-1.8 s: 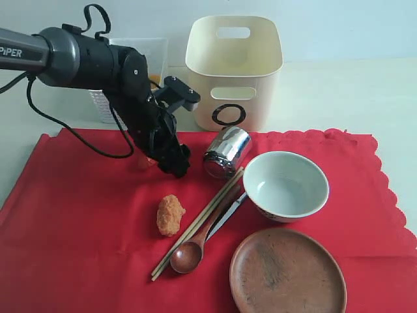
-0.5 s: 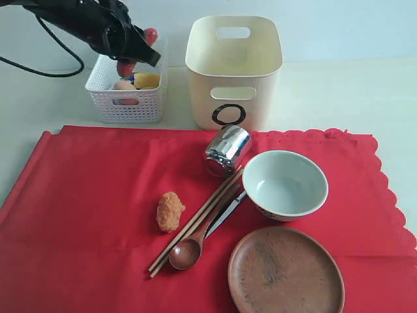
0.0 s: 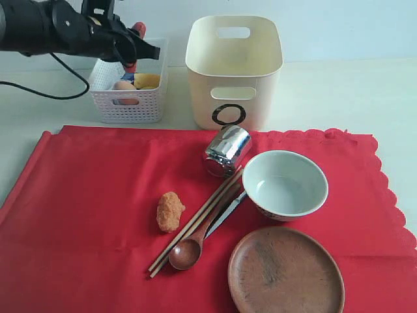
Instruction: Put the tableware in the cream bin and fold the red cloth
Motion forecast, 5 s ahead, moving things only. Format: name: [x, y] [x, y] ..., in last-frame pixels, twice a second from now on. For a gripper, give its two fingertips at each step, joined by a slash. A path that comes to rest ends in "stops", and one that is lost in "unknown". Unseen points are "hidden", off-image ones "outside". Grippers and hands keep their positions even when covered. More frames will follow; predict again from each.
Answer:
red sausage: [134, 48] [123, 60] hidden hidden [110, 77] hidden hidden [110, 77] stops
fried chicken piece: [170, 212] [170, 212] [170, 212] [170, 212] [170, 212] [170, 212] [170, 212] [170, 212] [170, 212] [166, 216] [164, 219]
robot's left gripper: [130, 47]/[147, 51] [116, 59]/[135, 61] [110, 66]/[141, 69] [112, 71]/[142, 74] [114, 45]/[135, 47] [130, 54]/[130, 54] [186, 143]/[187, 143] [175, 207]/[178, 209] [167, 183]/[194, 202] [164, 205]/[189, 224] [166, 207]/[187, 223]

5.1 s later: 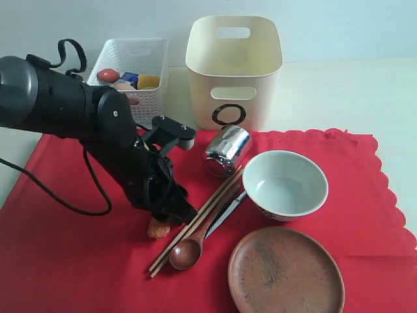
fried chicken piece: [164, 219] [169, 139] [142, 74] [136, 57] [144, 69] [154, 79] [154, 79] hidden [154, 79] hidden hidden
robot's left gripper: [166, 208]/[186, 224] [168, 127]/[190, 143] [115, 31]/[141, 39] [120, 43]/[145, 51] [129, 52]/[155, 59] [122, 55]/[166, 64] [124, 51]/[168, 62] [202, 108]/[203, 108] [266, 153]/[279, 166] [260, 158]/[285, 185] [269, 163]/[276, 171]

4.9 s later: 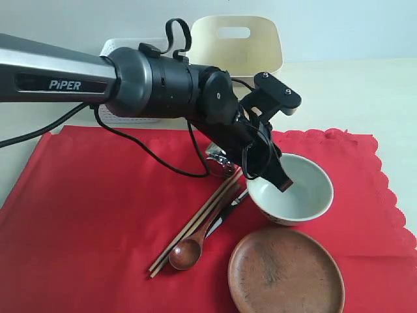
white ceramic bowl: [290, 189] [292, 192] [294, 190] [295, 184] [294, 177] [300, 163] [295, 108] [255, 31] [228, 48] [234, 76] [234, 77]
robot's left gripper: [266, 161]/[279, 175] [272, 165]/[275, 169] [275, 163]/[278, 166] [282, 147]/[283, 149] [263, 154]/[287, 178] [274, 159]/[279, 163] [279, 86]/[283, 89] outside [213, 23]/[218, 24] [197, 19]/[237, 29] [204, 16]/[240, 26]

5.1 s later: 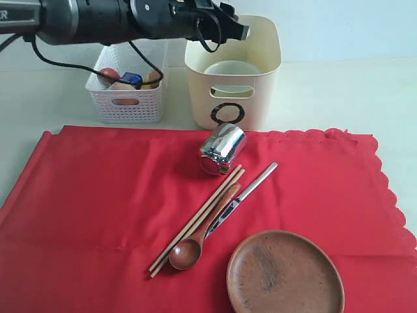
shiny steel cup: [222, 149] [222, 149] [222, 149] [222, 149] [222, 149] [222, 148] [223, 95] [224, 28] [227, 13] [235, 31] [233, 57]
robot's left gripper: [210, 13]/[239, 22] [232, 34]/[233, 34] [252, 147]/[252, 147] [237, 142]/[254, 156] [210, 117]/[250, 147] [210, 135]/[244, 162] [214, 132]/[241, 153] outside/[255, 6] outside/[248, 6] [224, 23]/[259, 35] [222, 22]/[261, 36]

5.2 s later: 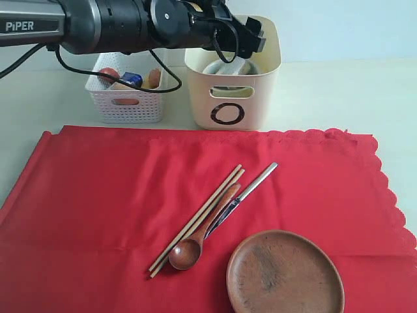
brown wooden plate: [285, 281] [285, 281] [285, 281] [285, 281] [285, 281] [285, 281] [285, 281] [285, 281] [285, 281] [292, 302] [302, 266]
robot's left gripper: [220, 21]/[263, 37] [221, 21]/[264, 37] outside outside [182, 6]/[182, 6] [190, 97]/[190, 97] [230, 215]/[243, 227] [224, 242]/[255, 271] [238, 252]/[269, 282] [256, 267]/[261, 272] [277, 242]/[280, 244]

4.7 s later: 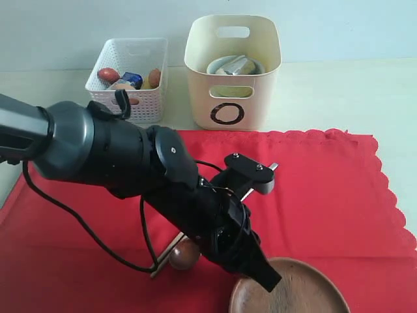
brown wooden plate: [291, 309] [308, 245] [279, 43] [246, 42] [222, 45] [229, 62] [234, 75] [232, 77] stops
robot's left gripper: [260, 270]/[264, 275] [274, 192]/[277, 193] [237, 7]/[241, 7] outside [192, 15]/[195, 15] [196, 19]/[199, 18] [182, 20]/[215, 16] outside outside outside [172, 112]/[173, 112]

